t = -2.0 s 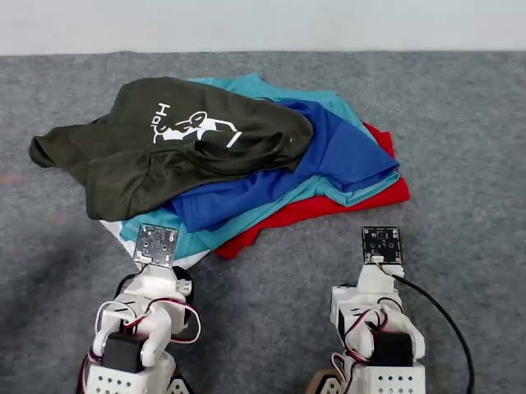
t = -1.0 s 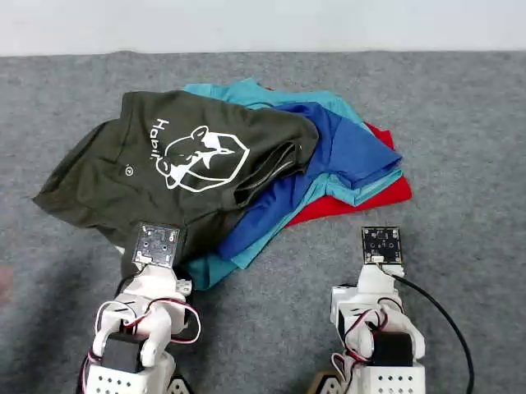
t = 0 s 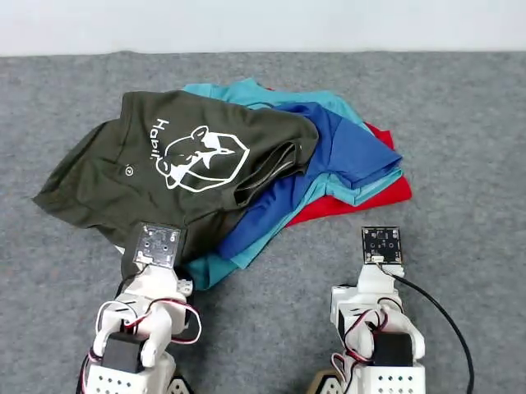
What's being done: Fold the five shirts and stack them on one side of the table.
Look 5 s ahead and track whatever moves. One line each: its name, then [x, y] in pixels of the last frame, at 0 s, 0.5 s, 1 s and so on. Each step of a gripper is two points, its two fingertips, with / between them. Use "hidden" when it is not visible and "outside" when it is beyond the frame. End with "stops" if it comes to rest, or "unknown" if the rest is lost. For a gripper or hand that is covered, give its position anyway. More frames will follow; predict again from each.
dark olive T-shirt: [175, 171] [175, 171] [175, 171] [175, 171] [175, 171] [175, 171] [174, 170] [167, 164] [141, 158] [24, 193] [9, 246]
royal blue T-shirt: [281, 171] [281, 171] [281, 171] [281, 171] [281, 171] [281, 171] [281, 170] [266, 171] [205, 186] [35, 253] [11, 294]
left gripper: [166, 273]/[173, 274] [196, 277]/[203, 280] [182, 271]/[189, 275] [157, 241]/[166, 246] [164, 216]/[183, 229] [195, 210]/[228, 238] [199, 213]/[236, 249] [190, 197]/[197, 203] [103, 149]/[111, 155] outside outside

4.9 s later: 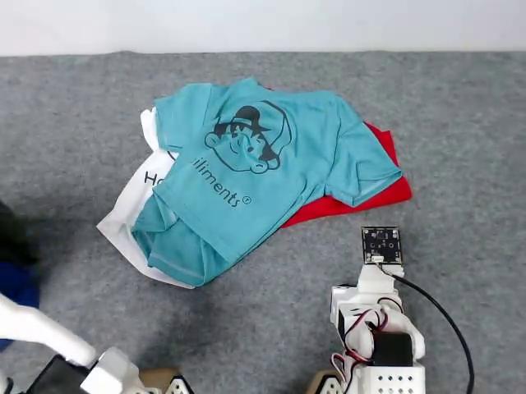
dark olive T-shirt: [3, 242] [31, 263] [31, 263] [31, 263] [31, 263] [31, 263] [31, 263] [31, 263] [31, 263] hidden hidden
royal blue T-shirt: [5, 297] [35, 279] [35, 279] [35, 279] [35, 279] [35, 279] hidden hidden hidden hidden hidden
turquoise T-shirt: [248, 170] [248, 170] [248, 170] [249, 168] [233, 165] [136, 186] [40, 234] [42, 233] [45, 232] [47, 240] [50, 252]
white T-shirt: [171, 200] [171, 200] [171, 200] [170, 199] [156, 194] [105, 201] hidden hidden [15, 240] hidden hidden
left gripper: outside [0, 181]/[37, 194] [161, 190]/[216, 222] [200, 219]/[241, 251] [183, 195]/[191, 200] [66, 135]/[75, 139] outside outside outside outside outside

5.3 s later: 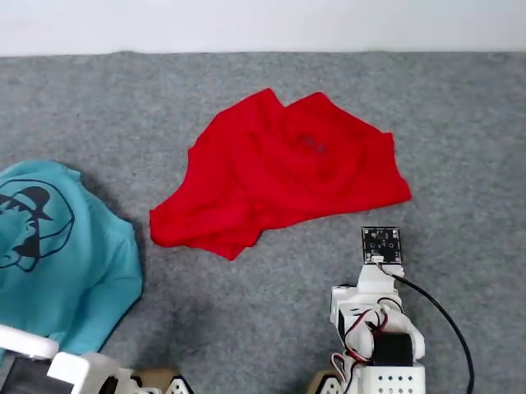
left gripper: outside [16, 271]/[56, 296] [7, 260]/[29, 273] [7, 185]/[38, 177] [109, 174]/[148, 180] [206, 216]/[241, 244] [204, 205]/[232, 228] [193, 154]/[212, 169] [203, 150]/[229, 163] [213, 149]/[242, 160] [219, 154]/[239, 163]
right gripper: [367, 282]/[360, 282] [367, 282]/[360, 282] [367, 282]/[360, 282] [367, 282]/[360, 282] [367, 282]/[360, 282] [361, 283]/[354, 283] [367, 269]/[359, 269] [408, 231]/[400, 227] [406, 212]/[398, 209] [404, 198]/[394, 196] [403, 194]/[392, 193]

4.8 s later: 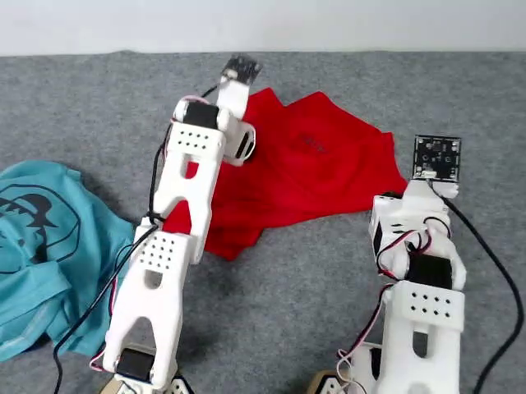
red T-shirt: [278, 173] [278, 175] [280, 186] [280, 205] [279, 209] stops
left gripper: [217, 150]/[245, 161] [223, 161]/[229, 165] [217, 187]/[224, 192] [198, 229]/[216, 247] [173, 222]/[198, 239] [148, 201]/[178, 213] [148, 194]/[178, 206] [149, 196]/[179, 207] [154, 185]/[181, 194] [165, 170]/[191, 177] [195, 160]/[221, 169]
right gripper: [403, 194]/[392, 193] [403, 194]/[392, 193] [395, 205]/[387, 204] [391, 216]/[382, 215] [378, 196]/[363, 195] [363, 168]/[340, 168] [358, 166]/[333, 166] [350, 168]/[339, 168] [352, 168]/[345, 168] [357, 167]/[349, 167] [357, 168]/[349, 168]

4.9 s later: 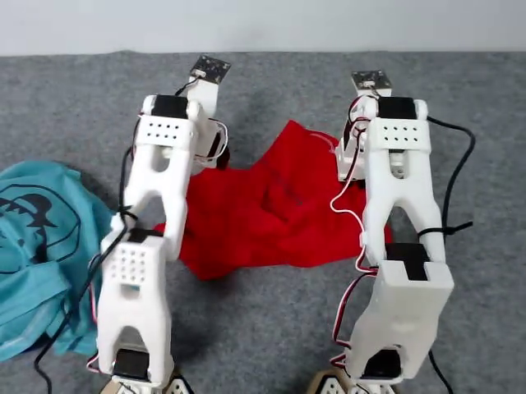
red T-shirt: [279, 209] [279, 209] [279, 209] [279, 209] [278, 209] [278, 205] [263, 169] [251, 137] [265, 156] [276, 164] [260, 163]
left gripper: [196, 159]/[223, 168] [194, 164]/[216, 173] [192, 168]/[212, 177] [192, 166]/[216, 175] [188, 170]/[213, 180] [186, 163]/[200, 169] [163, 70]/[171, 74] [101, 0]/[114, 0] [21, 5]/[36, 6] [49, 20]/[66, 25] [15, 35]/[25, 38]
right gripper: [357, 168]/[349, 168] [357, 168]/[349, 168] [357, 168]/[349, 168] [357, 168]/[349, 168] [357, 168]/[349, 168] [359, 163]/[352, 163] [388, 136]/[380, 136] [443, 104]/[432, 104] [519, 95]/[509, 93] [524, 94]/[524, 93] [524, 118]/[521, 116]

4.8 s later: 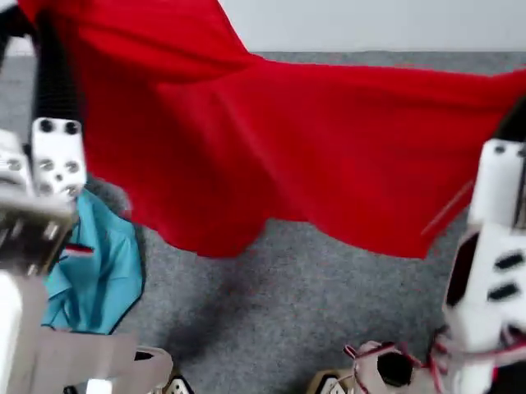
red T-shirt: [271, 138] [242, 201] [267, 223] [270, 218] [273, 212] [275, 207] [276, 210] [277, 224] [280, 236] [282, 249] [284, 256]
left gripper: [25, 12]/[42, 15] [0, 70]/[0, 72] [172, 70]/[180, 76] [173, 74]/[181, 80] [173, 79]/[181, 84] [174, 83]/[182, 88] [179, 90]/[187, 95] [174, 120]/[182, 125] [173, 176]/[180, 182] [172, 233]/[178, 239] [165, 271]/[179, 284]
right gripper: [524, 92]/[524, 90] [524, 158]/[514, 154] [416, 164]/[408, 167] [407, 144]/[399, 147] [398, 125]/[390, 127] [389, 105]/[381, 108] [387, 112]/[380, 114] [398, 144]/[390, 146] [406, 175]/[399, 178] [414, 206]/[407, 210] [419, 224]/[413, 229]

